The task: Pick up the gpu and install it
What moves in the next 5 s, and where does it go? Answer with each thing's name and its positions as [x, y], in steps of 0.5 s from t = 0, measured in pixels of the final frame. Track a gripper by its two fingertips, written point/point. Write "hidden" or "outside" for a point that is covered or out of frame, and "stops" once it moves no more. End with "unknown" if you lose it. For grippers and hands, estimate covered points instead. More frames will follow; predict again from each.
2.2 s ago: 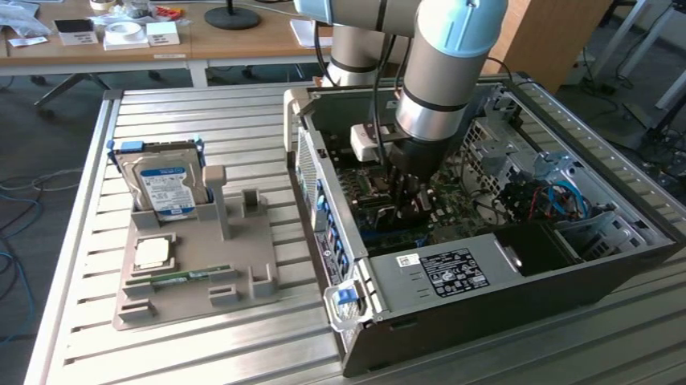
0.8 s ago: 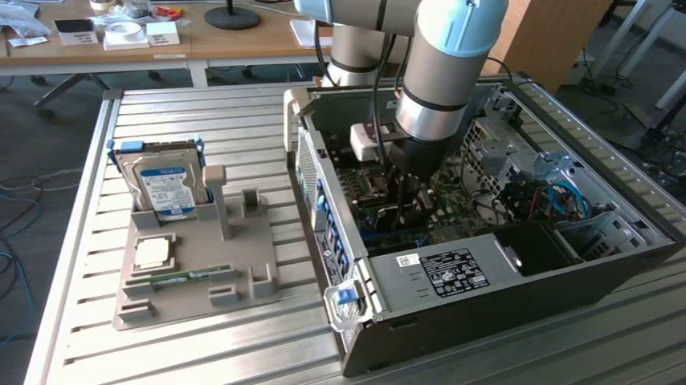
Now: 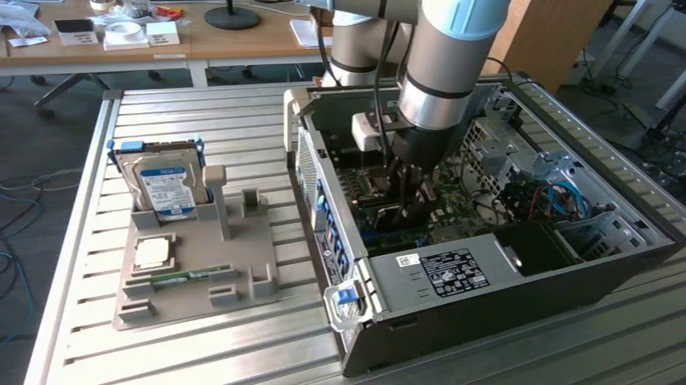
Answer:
gripper: [392, 199]/[402, 219] [394, 193]/[404, 214] [396, 188]/[406, 209] [397, 182]/[408, 204] [399, 178]/[409, 199] [399, 175]/[410, 197] [401, 171]/[412, 192] stops

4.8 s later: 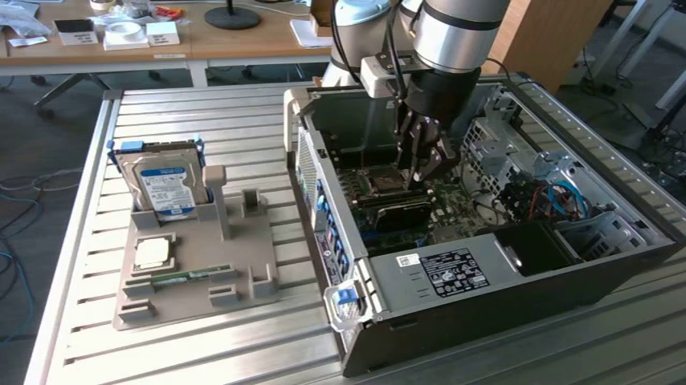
gripper: [402, 167]/[413, 188] [404, 172]/[410, 184] [407, 177]/[408, 179] [407, 178]/[407, 178] [407, 179]/[407, 179] [405, 183]/[406, 184] [404, 188]/[404, 188] [403, 192]/[403, 192] stops

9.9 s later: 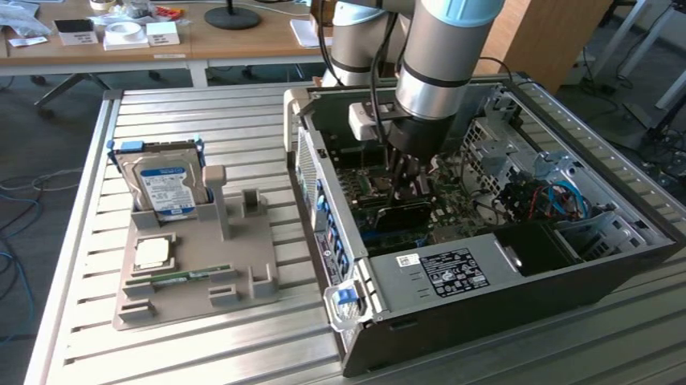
gripper: [394, 202]/[394, 202] [394, 203]/[394, 203] [394, 203]/[394, 204] [394, 204]/[394, 204] [393, 204]/[393, 205] [393, 205]/[393, 205] [393, 205]/[393, 205] [393, 204]/[393, 204] [394, 200]/[394, 201] [396, 194]/[396, 194] [398, 186]/[398, 187]

